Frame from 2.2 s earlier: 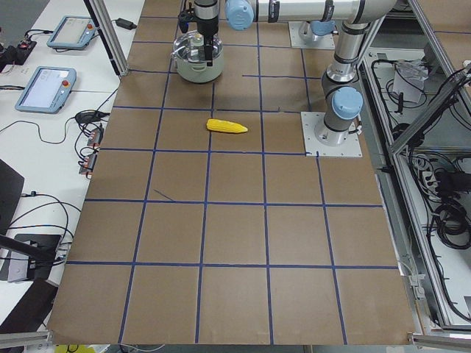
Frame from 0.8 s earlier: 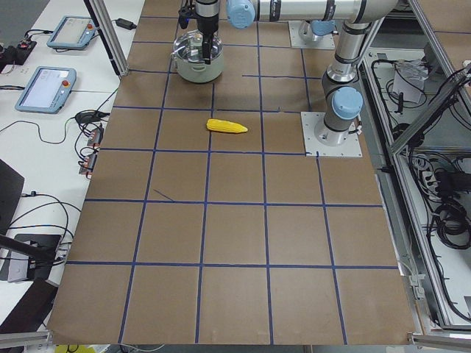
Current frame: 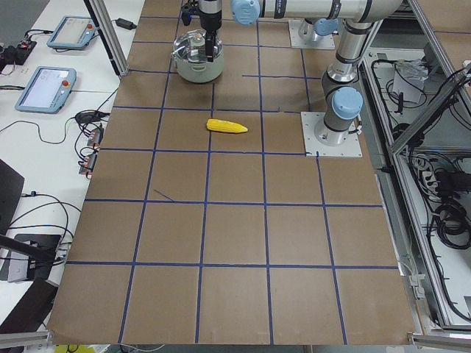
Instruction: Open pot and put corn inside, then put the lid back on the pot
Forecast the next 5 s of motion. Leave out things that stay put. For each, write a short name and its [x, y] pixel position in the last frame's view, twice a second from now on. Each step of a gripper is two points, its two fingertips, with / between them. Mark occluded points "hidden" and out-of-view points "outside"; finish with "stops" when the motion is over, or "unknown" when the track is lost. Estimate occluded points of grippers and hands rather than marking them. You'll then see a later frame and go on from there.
glass pot lid: [197, 46] [197, 46] [197, 46] [197, 46] [197, 46] [197, 46] [197, 46] [197, 44] [198, 27] [199, 10] hidden
robot's left gripper: [211, 62]/[213, 47] [211, 62]/[213, 47] [211, 61]/[213, 46] [211, 61]/[213, 47] [211, 61]/[213, 47] [211, 60]/[213, 45] [212, 60]/[214, 45] [212, 60]/[215, 45] [212, 60]/[214, 45] [212, 60]/[214, 45] [212, 71]/[216, 56]
robot's right gripper: [220, 4]/outside [212, 14]/[212, 4] [206, 28]/[207, 17] [202, 38]/[203, 27] [198, 43]/[199, 32] [197, 45]/[198, 34] [197, 45]/[198, 37] [197, 45]/[197, 38] [195, 39]/[195, 32] [197, 9]/[197, 3] outside

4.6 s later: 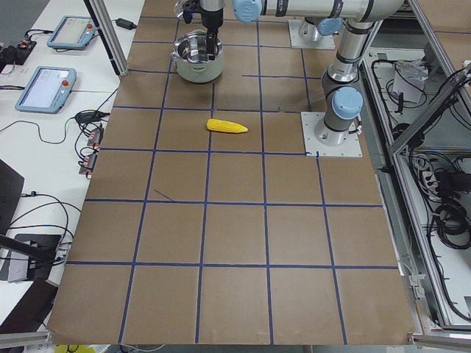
robot's left gripper: [212, 60]/[214, 46] [213, 75]/[217, 61] [218, 100]/[223, 85] [224, 113]/[228, 99] [230, 124]/[233, 109] [229, 131]/[232, 116] [226, 133]/[230, 118] [224, 133]/[228, 118] [224, 133]/[228, 118] [223, 131]/[227, 117] [221, 126]/[223, 121]
robot's right gripper: [198, 5]/outside outside outside outside outside outside outside outside outside outside outside

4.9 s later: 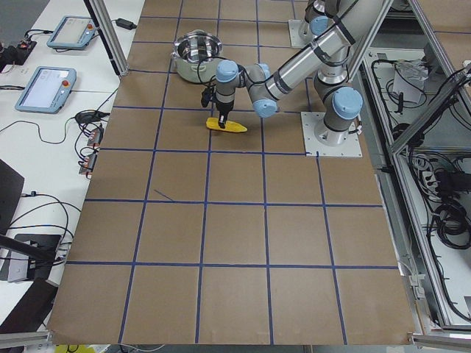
yellow corn cob: [225, 125] [225, 107] [225, 84] [224, 56] [211, 41] [201, 32] [197, 37] [197, 46] [198, 58] stops
robot's left gripper: [223, 128]/[224, 122] [220, 117]/[221, 113] [224, 85]/[224, 82] [226, 57]/[226, 54] [211, 40]/[211, 38] [197, 32]/[197, 30] [192, 37]/[192, 34] [191, 46]/[193, 35] [178, 60]/[183, 47] [188, 71]/[193, 56] [203, 71]/[207, 56]
robot's right gripper: outside outside outside outside outside outside outside outside outside outside [208, 20]/[210, 14]

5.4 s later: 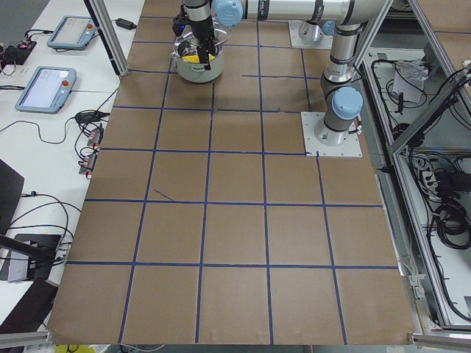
glass pot lid: [207, 31] [205, 40] [204, 43] [202, 46] [200, 47] [200, 47] [199, 46] stops
robot's right gripper: [205, 29]/[206, 23] [204, 37]/[205, 31] [203, 42]/[204, 36] [203, 44]/[204, 38] [200, 44]/[202, 38] [198, 45]/[199, 39] stops

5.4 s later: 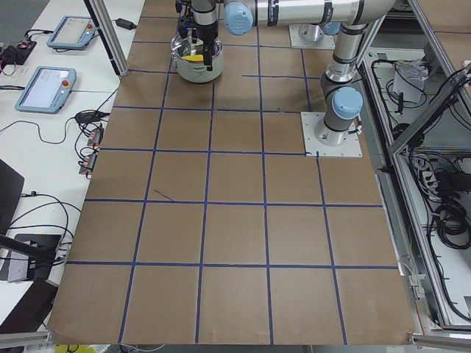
robot's right gripper: [195, 44]/[196, 37] [196, 44]/[197, 38] [196, 44]/[197, 38] [197, 44]/[198, 38] [197, 44]/[198, 38] [197, 45]/[199, 36] [194, 37]/[196, 26] [196, 10]/outside outside outside outside

